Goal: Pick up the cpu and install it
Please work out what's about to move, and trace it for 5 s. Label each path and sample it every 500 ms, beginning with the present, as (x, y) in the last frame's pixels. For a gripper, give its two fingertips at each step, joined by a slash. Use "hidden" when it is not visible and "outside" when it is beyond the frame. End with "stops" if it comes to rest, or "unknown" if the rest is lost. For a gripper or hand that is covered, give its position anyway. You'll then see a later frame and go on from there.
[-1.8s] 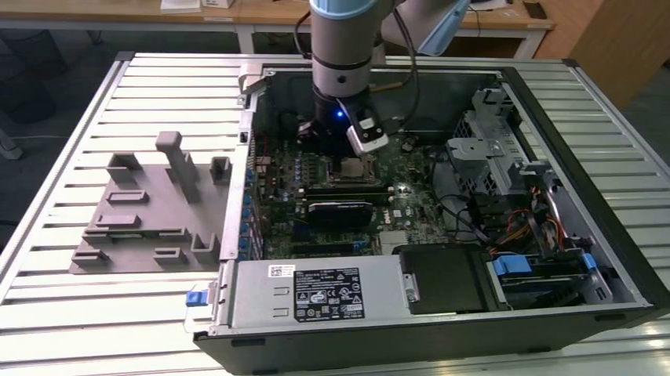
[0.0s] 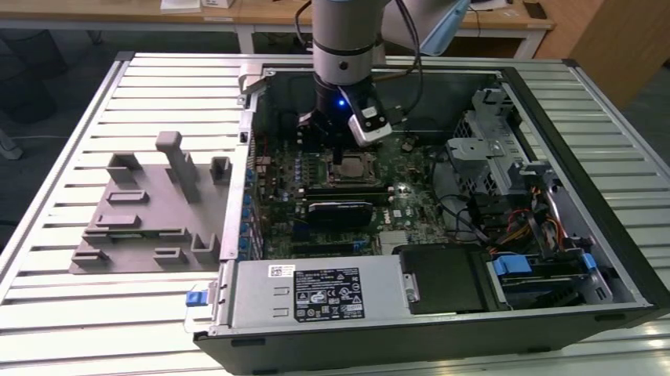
gripper: (337, 165)/(337, 165) (340, 165)/(340, 165) (348, 165)/(348, 165) (351, 164)/(351, 164) (352, 161)/(352, 161) (353, 157)/(352, 157) (353, 157)/(352, 157) (353, 157)/(352, 156) (353, 156)/(352, 156) (351, 156)/(350, 156) (343, 156)/(343, 156)

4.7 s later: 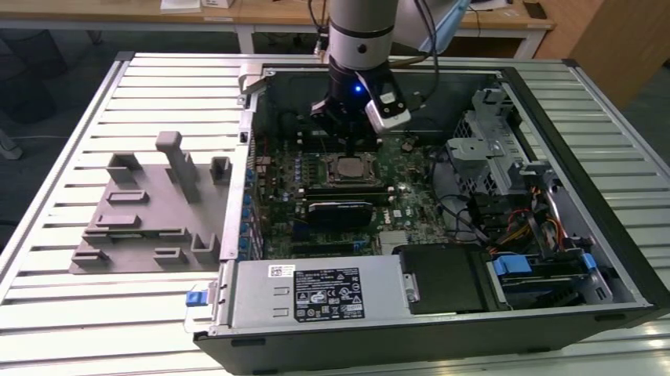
gripper: (348, 156)/(348, 156) (340, 156)/(339, 156) (329, 156)/(328, 156) (320, 155)/(319, 155) (315, 151)/(314, 151) (311, 146)/(311, 146) (311, 141)/(310, 141) (311, 137)/(311, 137) (311, 134)/(311, 134) (313, 134)/(313, 134) (324, 134)/(324, 134)

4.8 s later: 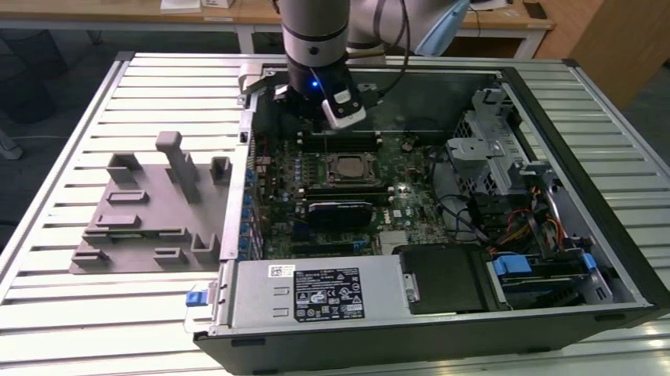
thin metal socket lever: (328, 141) (340, 145) (344, 146) stops
gripper: (319, 134)/(319, 134) (329, 134)/(329, 134) (334, 134)/(334, 134) (334, 134)/(334, 134) (337, 135)/(336, 135) (340, 137)/(340, 137) (343, 139)/(342, 139) (344, 142)/(343, 142) (345, 144)/(345, 144) (349, 145)/(349, 145) (352, 147)/(352, 147)

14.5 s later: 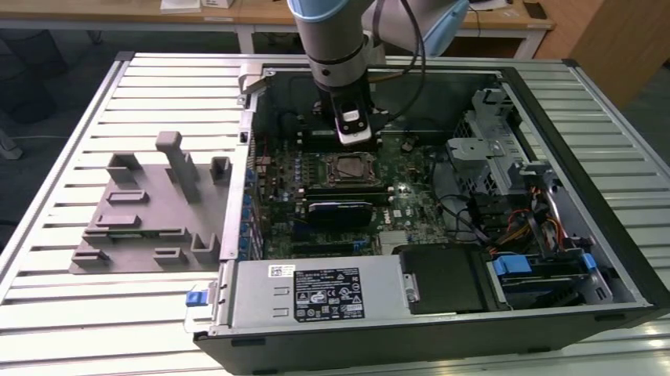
gripper: (355, 147)/(354, 147) (351, 150)/(350, 150) (350, 155)/(350, 155) (351, 161)/(350, 161) (351, 166)/(351, 166) (346, 169)/(346, 169) (345, 169)/(345, 169) (346, 169)/(345, 169) (346, 165)/(346, 165) (347, 162)/(347, 162) (352, 162)/(352, 162)

